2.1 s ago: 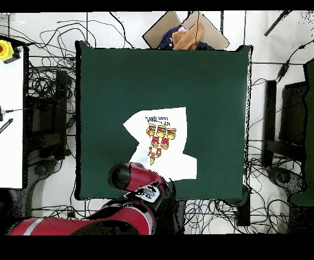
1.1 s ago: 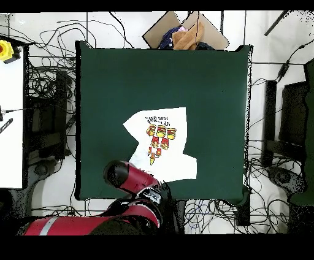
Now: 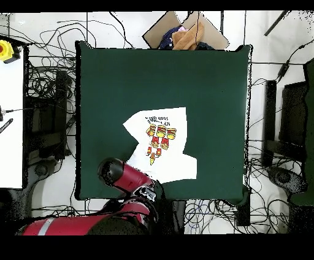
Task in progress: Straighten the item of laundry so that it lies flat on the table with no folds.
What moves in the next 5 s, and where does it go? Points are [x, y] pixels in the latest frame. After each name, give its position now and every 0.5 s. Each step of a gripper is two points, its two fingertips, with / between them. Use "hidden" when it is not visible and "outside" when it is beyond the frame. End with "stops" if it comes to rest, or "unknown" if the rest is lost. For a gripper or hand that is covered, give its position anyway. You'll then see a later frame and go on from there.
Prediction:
gripper: [124, 171]/[124, 171] [120, 185]/[120, 185] [125, 188]/[125, 188] [141, 162]/[141, 162] [145, 157]/[145, 157] [146, 158]/[146, 158] [145, 161]/[145, 161] [143, 161]/[143, 161] [133, 160]/[133, 160] [122, 165]/[122, 165] [119, 166]/[119, 166]

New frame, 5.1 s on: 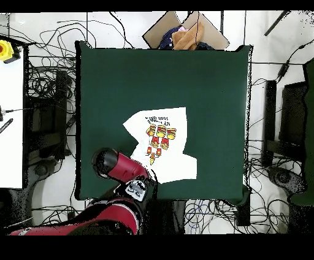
white printed T-shirt: [158, 145] [158, 145] [158, 145] [159, 145] [159, 145] [159, 145] [159, 145] [159, 145] [159, 145] [156, 145] [147, 144]
gripper: [120, 166]/[120, 166] [126, 163]/[126, 163] [138, 152]/[138, 152] [151, 149]/[151, 149] [153, 153]/[153, 153] [156, 154]/[156, 154] [147, 153]/[147, 153] [147, 152]/[147, 152] [145, 152]/[145, 152] [143, 151]/[143, 151] [128, 149]/[128, 149]

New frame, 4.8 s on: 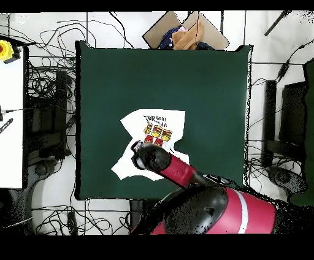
white printed T-shirt: [153, 144] [139, 144] [132, 145] [133, 145] [135, 146] [139, 147] [140, 147] [139, 147] [137, 146] stops
gripper: [137, 149]/[137, 149] [117, 150]/[117, 150] [112, 152]/[112, 152] [116, 152]/[116, 152] [132, 149]/[132, 149] [144, 150]/[144, 150] [145, 148]/[145, 148] [141, 147]/[141, 147] [128, 149]/[128, 149] [118, 148]/[118, 148] [116, 149]/[116, 149]

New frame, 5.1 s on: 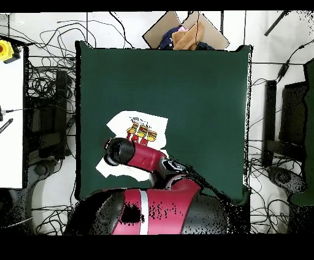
gripper: [115, 148]/[115, 148] [110, 147]/[110, 147] [104, 147]/[104, 147] [97, 148]/[97, 148] [95, 150]/[95, 150] [109, 152]/[109, 152] [124, 140]/[124, 140] [136, 129]/[136, 129] [147, 132]/[147, 132] stops

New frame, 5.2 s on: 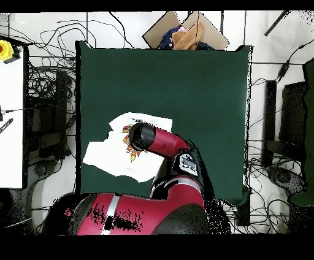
gripper: [147, 135]/[147, 135] [147, 139]/[147, 139] [152, 129]/[152, 129] [152, 128]/[152, 128] [152, 128]/[152, 128] [152, 128]/[152, 128] [149, 129]/[149, 129] [150, 119]/[150, 119] [148, 116]/[148, 116] stops

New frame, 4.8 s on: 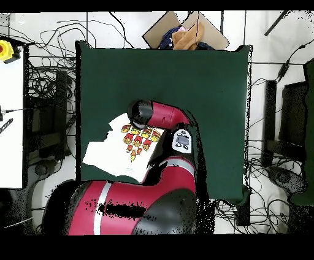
white printed T-shirt: [132, 146] [132, 146] [132, 146] [133, 144] [137, 134] stops
gripper: [149, 116]/[149, 116] [150, 113]/[150, 113] [151, 112]/[151, 112] [154, 107]/[154, 107] [158, 93]/[158, 93] [159, 102]/[159, 102] [164, 119]/[164, 119] [172, 114]/[172, 114] [164, 118]/[164, 118] [156, 131]/[156, 131] [154, 146]/[154, 146]

